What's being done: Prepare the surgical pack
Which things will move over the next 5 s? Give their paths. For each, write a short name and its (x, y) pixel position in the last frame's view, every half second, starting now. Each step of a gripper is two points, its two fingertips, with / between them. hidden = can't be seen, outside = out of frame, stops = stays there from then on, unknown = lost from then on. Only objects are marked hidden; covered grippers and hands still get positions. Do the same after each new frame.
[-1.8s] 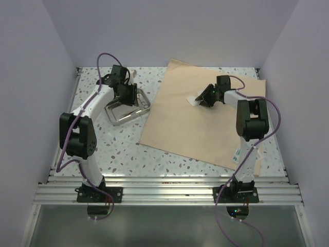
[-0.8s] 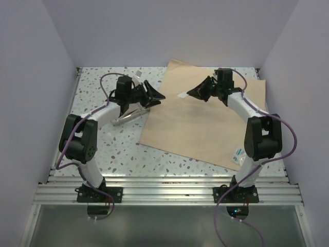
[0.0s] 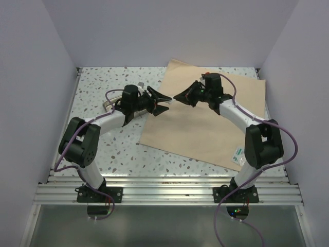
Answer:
white gauze square: (170, 100) (157, 101) (143, 104) (134, 108) stops
white gauze square: hidden hidden hidden hidden (203, 95) (203, 95) (203, 95) (203, 95) (203, 95) (203, 95) (201, 88)
robot's left gripper: (168, 108)/(171, 99) (167, 102)/(167, 101) (141, 96)/(141, 96) (138, 108)/(138, 108) (130, 109)/(136, 106) (117, 101)/(127, 98) (135, 105)/(143, 102) (141, 104)/(148, 102) stops
robot's right gripper: (174, 98)/(174, 98) (171, 101)/(172, 102) (177, 95)/(182, 100) (186, 100)/(192, 106) (192, 98)/(198, 104) (207, 95)/(213, 101) (208, 95)/(212, 99) (207, 93)/(210, 97) (205, 95)/(207, 97) (206, 98)/(206, 98) (203, 88)/(203, 88)

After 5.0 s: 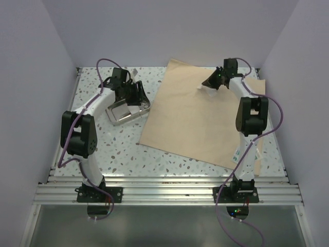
white gauze square: (201, 87) (207, 87) (209, 91) (209, 91) (211, 91) (211, 92) (211, 92) (210, 91) (208, 94) (190, 89) (175, 92)
white gauze square: (211, 92) (211, 92) (211, 92) (211, 92) (211, 92) (211, 92) (211, 92) (210, 91) (208, 94) (190, 89) (175, 92)
robot's left gripper: (141, 104)/(149, 102) (142, 104)/(149, 102) (142, 104)/(150, 102) (142, 104)/(150, 102) (142, 104)/(150, 102) (142, 105)/(150, 103) (143, 105)/(151, 103) (145, 107)/(153, 104) (149, 109)/(155, 105) (159, 105)/(164, 98) (165, 104)/(169, 96)
robot's right gripper: (203, 84)/(203, 84) (210, 86)/(210, 86) (212, 94)/(212, 94) (213, 92)/(213, 92) (215, 92)/(215, 92) (214, 93)/(217, 98) (213, 93)/(216, 97) (212, 91)/(214, 94) (211, 95)/(211, 95) (194, 89)/(194, 89) (174, 93)/(174, 93)

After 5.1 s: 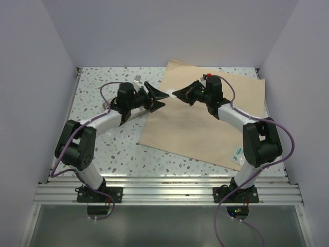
white gauze square: (171, 93) (166, 100) (165, 101) (144, 102) (135, 105) (130, 108) (130, 108) (130, 108) (130, 108) (130, 108) hidden
white gauze square: (171, 93) (166, 100) (165, 101) (144, 102) (135, 105) (130, 108) (130, 108) (130, 108) (130, 108) (130, 108) hidden
robot's left gripper: (165, 104)/(168, 95) (165, 102)/(167, 95) (163, 99)/(163, 99) (140, 98)/(140, 98) (134, 103)/(134, 103) (132, 109)/(133, 108) (123, 107)/(134, 102) (120, 102)/(136, 100) (128, 118)/(143, 118) (132, 121)/(146, 121) (134, 123)/(148, 123)
robot's right gripper: (173, 94)/(173, 94) (169, 98)/(169, 98) (168, 101)/(171, 107) (180, 110)/(187, 116) (186, 112)/(193, 118) (186, 113)/(192, 119) (186, 113)/(193, 119) (192, 113)/(204, 120) (233, 131)/(243, 141) (242, 147)/(253, 160) (245, 149)/(256, 162)

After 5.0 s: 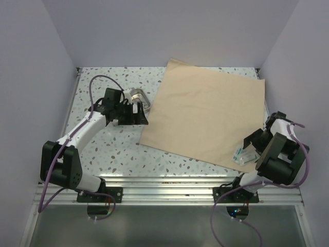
long clear sterile pouch: (250, 157) (250, 157) (250, 159) (252, 162) (252, 162) (251, 162) (251, 160) (248, 149) (247, 141) stops
robot's left gripper: (134, 123)/(148, 123) (135, 125)/(149, 124) (135, 124)/(150, 124) (140, 126)/(154, 126) (141, 129)/(155, 129) (141, 130)/(155, 129) (142, 128)/(156, 127) (142, 128)/(156, 127) (142, 130)/(156, 129) (144, 131)/(157, 129) (147, 131)/(160, 129)
robot's right gripper: (245, 149)/(256, 161) (248, 151)/(257, 162) (251, 154)/(254, 157) (252, 149)/(252, 149) (257, 147)/(266, 160) (257, 156)/(263, 166) (257, 157)/(261, 163) (258, 146)/(259, 148) (253, 135)/(260, 143) (250, 137)/(257, 146) (255, 136)/(260, 142)

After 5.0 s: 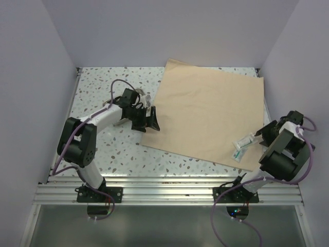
long clear sterile pouch: (246, 141) (246, 140) (243, 137) (233, 130) (202, 115) (177, 119) (172, 118) (171, 117) (148, 112) (127, 108) (120, 108)
robot's left gripper: (146, 131)/(159, 129) (147, 130)/(160, 129) (148, 130)/(160, 129) (150, 132)/(162, 129) (149, 114)/(160, 113) (154, 111)/(162, 112) (160, 113)/(165, 115) (169, 115)/(170, 116) (164, 117)/(164, 117) (124, 105)/(124, 105) (119, 105)/(119, 105)
robot's right gripper: (256, 136)/(260, 142) (254, 136)/(257, 141) (255, 137)/(255, 138) (247, 121)/(247, 121) (207, 101)/(207, 101) (180, 105)/(180, 105) (173, 106)/(173, 106) (172, 105)/(172, 105) (171, 102)/(175, 105) (177, 116)/(185, 119) (177, 119)/(185, 122)

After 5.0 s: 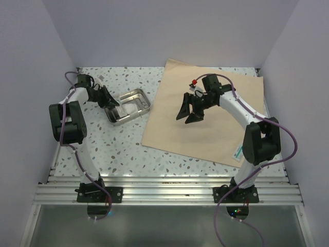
robot's left gripper: (119, 105)/(119, 105) (116, 110)/(119, 108) (110, 108)/(117, 102) (126, 110)/(135, 106) (145, 124)/(153, 123) (148, 126)/(155, 124) (148, 125)/(156, 124) (148, 125)/(156, 123) (149, 125)/(157, 123) (157, 125)/(164, 122) (157, 125)/(164, 123)
robot's right gripper: (177, 119)/(185, 122) (177, 120)/(185, 123) (178, 120)/(186, 123) (228, 123)/(235, 133) (241, 139)/(253, 151) (238, 146)/(251, 155) (236, 147)/(248, 155) (235, 149)/(244, 154) (237, 144)/(243, 147) (223, 129)/(237, 137) (230, 146)/(243, 155)

